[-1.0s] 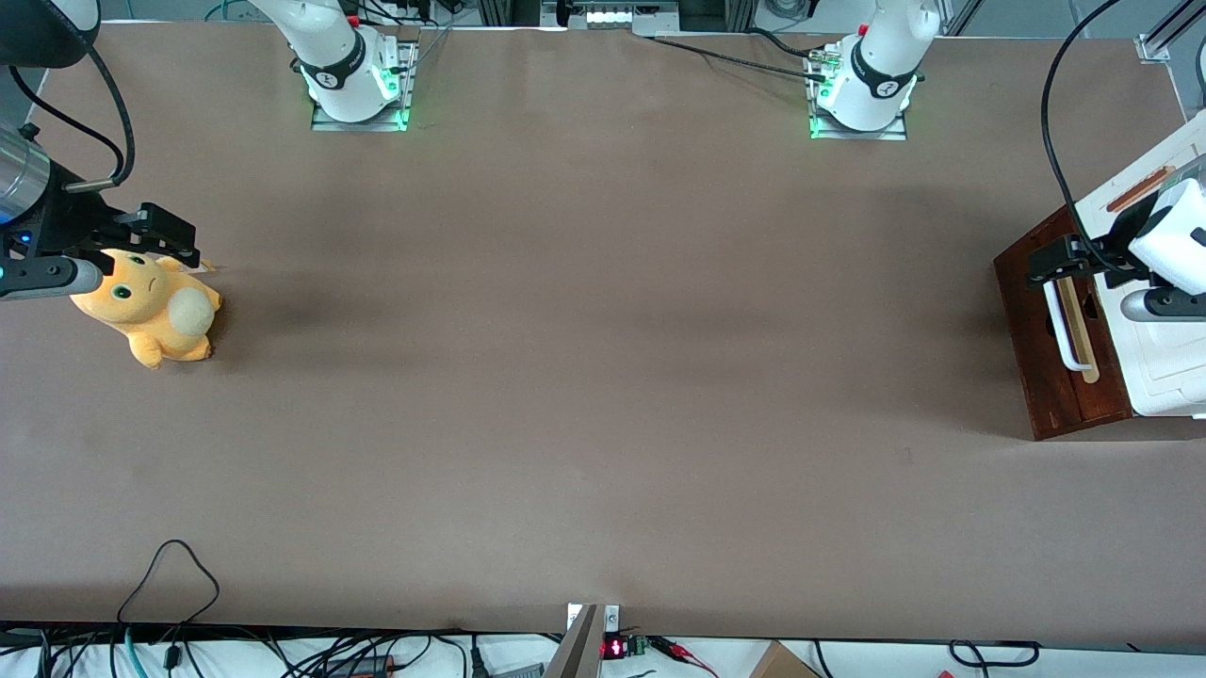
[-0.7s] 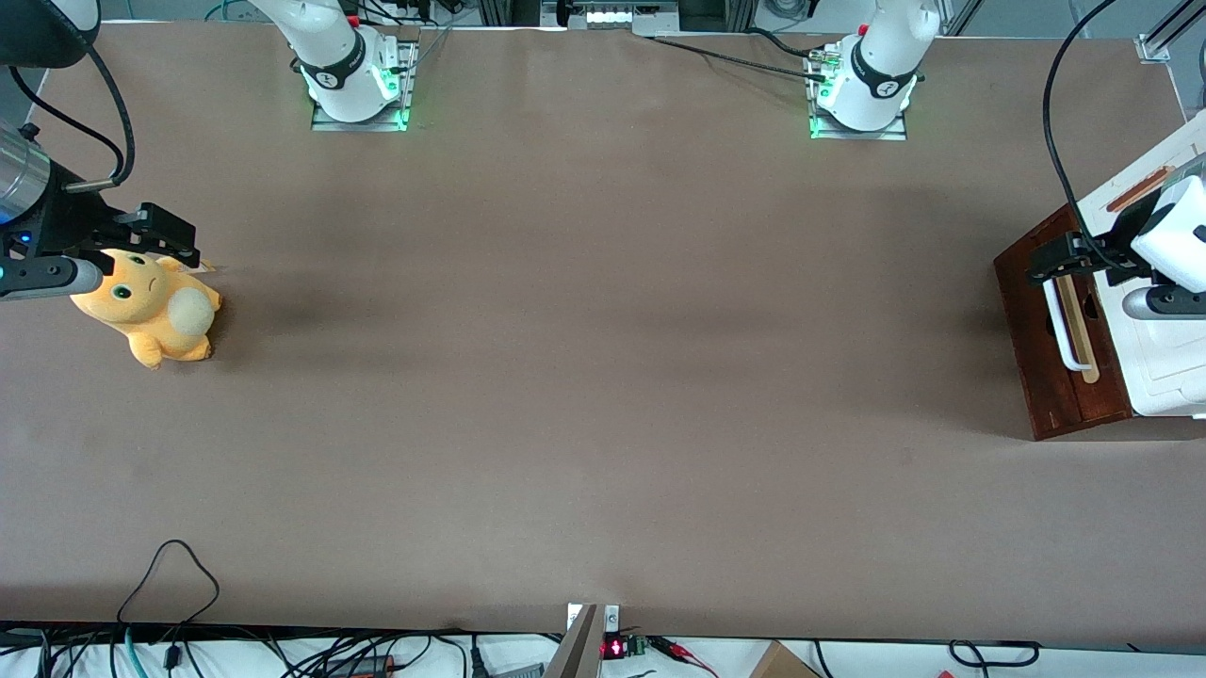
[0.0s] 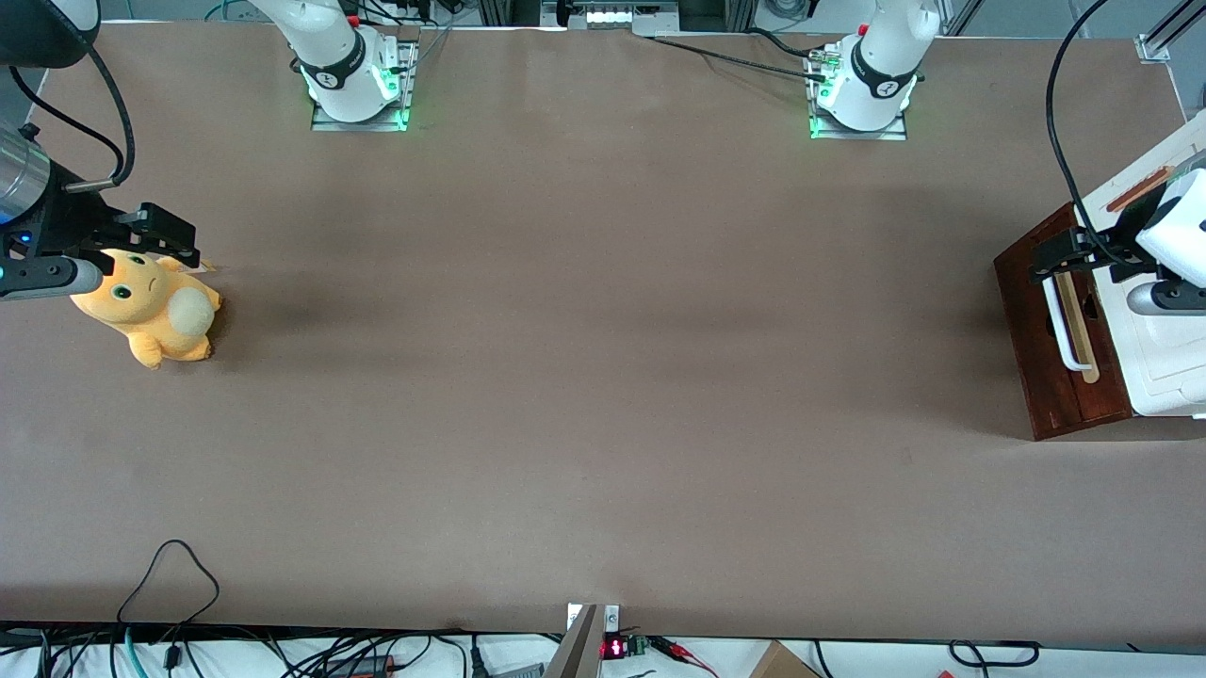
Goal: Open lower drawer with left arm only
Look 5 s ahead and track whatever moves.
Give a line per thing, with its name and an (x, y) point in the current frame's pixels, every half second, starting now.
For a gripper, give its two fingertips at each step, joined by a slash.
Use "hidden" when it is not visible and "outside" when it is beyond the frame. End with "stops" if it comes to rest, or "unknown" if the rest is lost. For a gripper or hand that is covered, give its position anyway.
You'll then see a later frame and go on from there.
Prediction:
gripper: (1034, 277)/(1110, 276) (1034, 276)/(1111, 276) (1051, 272)/(1135, 270) (1044, 284)/(1132, 270) (1021, 291)/(1094, 270) (1020, 298)/(1074, 279) (1035, 323)/(1077, 308) (1049, 322)/(1086, 309) (1061, 321)/(1090, 311) stops

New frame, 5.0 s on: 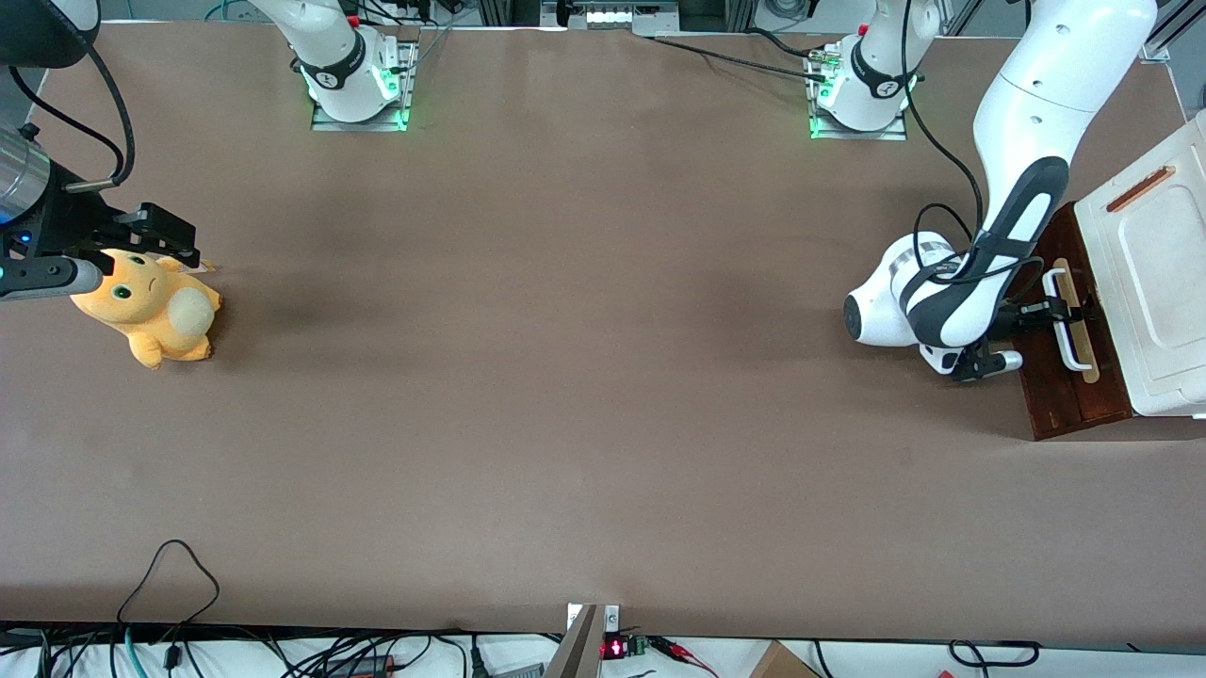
wooden lower drawer with white handle: (1119, 320) (1119, 320) (1110, 320) (1083, 321) (1064, 322) stops
gripper: (1070, 320)/(1084, 315) (1071, 319)/(1080, 316) (1060, 322)/(1069, 319) (1019, 327)/(1027, 324) (1012, 328)/(1020, 326) (1001, 330)/(1009, 327) (966, 350)/(979, 346) (952, 352)/(985, 343) (908, 342)/(975, 328) (963, 295)/(1036, 287) (991, 273)/(1066, 269)

